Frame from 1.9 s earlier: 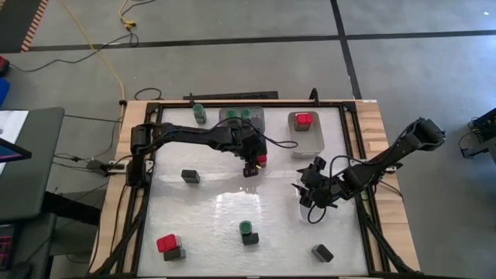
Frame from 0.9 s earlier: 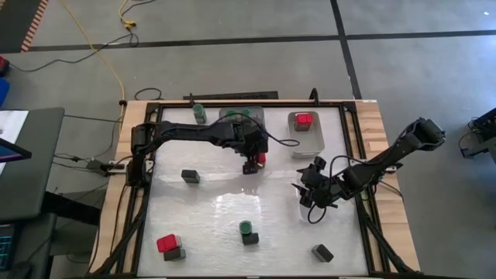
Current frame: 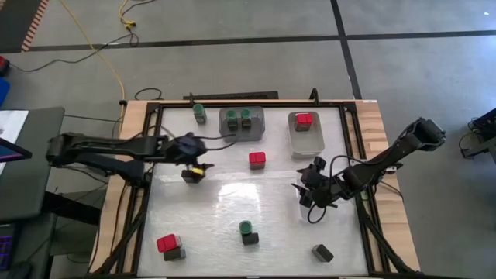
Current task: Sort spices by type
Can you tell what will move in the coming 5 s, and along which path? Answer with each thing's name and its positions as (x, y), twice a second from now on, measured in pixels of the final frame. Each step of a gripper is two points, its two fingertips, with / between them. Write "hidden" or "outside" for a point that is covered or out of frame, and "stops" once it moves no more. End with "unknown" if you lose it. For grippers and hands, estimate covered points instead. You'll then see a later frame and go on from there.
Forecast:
red-lidded spice jar: (257, 160) (257, 160) (257, 160) (257, 160) (257, 160) (257, 160) (257, 160) (257, 160) (258, 160) (269, 155) (297, 142)
robot's left gripper: (210, 149)/(214, 163) (195, 149)/(198, 164) stops
robot's right gripper: (291, 184)/(297, 171) (288, 180)/(296, 164) (283, 174)/(292, 158) (262, 163)/(267, 143) (253, 167)/(253, 149) (256, 165)/(258, 147) (258, 168)/(259, 153) (255, 167)/(256, 153) (256, 166)/(256, 155) (263, 161)/(262, 150) (297, 146)/(297, 134)

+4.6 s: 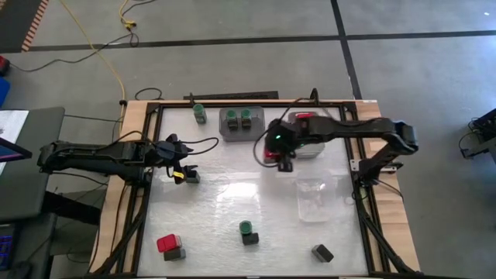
red-lidded spice jar: (272, 153) (304, 139) (308, 135) stops
robot's right gripper: (271, 159)/(270, 147) (302, 144)/(303, 133) (307, 140)/(307, 129) (305, 142)/(305, 132) (304, 140)/(304, 130) (304, 141)/(304, 130) (304, 141)/(304, 130) (304, 140)/(304, 129) (305, 140)/(304, 129) (305, 140)/(304, 129) (305, 139)/(304, 124)

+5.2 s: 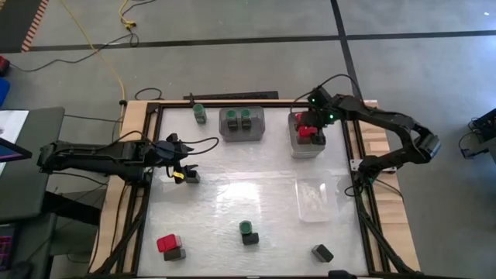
small black spice container: (191, 176) (191, 176) (191, 176) (191, 176) (191, 176) (191, 176) (191, 176) (191, 176) (191, 176) (210, 175) (235, 174)
robot's left gripper: (194, 150)/(198, 164) (194, 150)/(198, 164) (195, 149)/(198, 164) (196, 149)/(200, 162) (195, 147)/(200, 160) (195, 146)/(200, 163) (196, 155)/(198, 174) (198, 162)/(198, 180) (198, 166)/(198, 179) (201, 166)/(201, 172) (226, 159)/(226, 165)
robot's right gripper: (306, 138)/(305, 122) (304, 133)/(308, 118) (302, 140)/(312, 128) (292, 162)/(302, 150) (285, 177)/(295, 165) stops

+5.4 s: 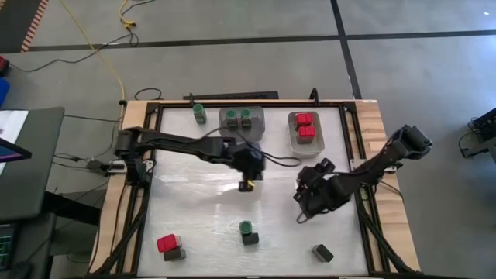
small black spice container: (254, 174) (266, 180) stops
robot's left gripper: (262, 169)/(261, 175) (274, 177)/(273, 184) (274, 176)/(273, 184) (265, 166)/(264, 175) (223, 160)/(224, 169) (203, 164)/(203, 172) stops
robot's right gripper: (297, 179)/(307, 166) (306, 181)/(317, 169) (306, 181)/(317, 169) (305, 181)/(316, 169) (300, 180)/(311, 168) (270, 178)/(276, 163) (267, 176)/(269, 161) (264, 182)/(265, 167) (268, 184)/(270, 169) stops

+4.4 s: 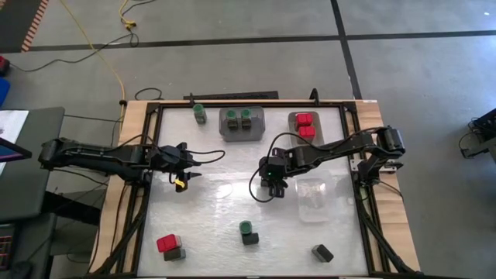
small black spice container: (267, 181) (268, 180) (275, 179) (300, 185) (314, 188) (312, 183) stops
robot's right gripper: (268, 183)/(269, 171) (268, 180)/(269, 173) (272, 180)/(272, 172) (307, 184)/(306, 176) (318, 190)/(318, 182) (316, 184)/(316, 177) stops

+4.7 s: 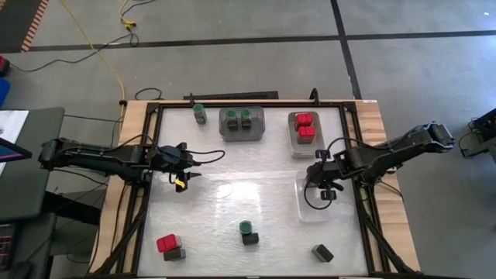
robot's right gripper: (314, 183)/(313, 176) (314, 184)/(313, 175) (314, 184)/(313, 174) (314, 186)/(313, 173) (308, 186)/(309, 172) (321, 195)/(329, 185) (325, 222)/(335, 212) (324, 244)/(334, 234) (323, 252)/(333, 243) (320, 258)/(330, 247) (322, 257)/(330, 247)

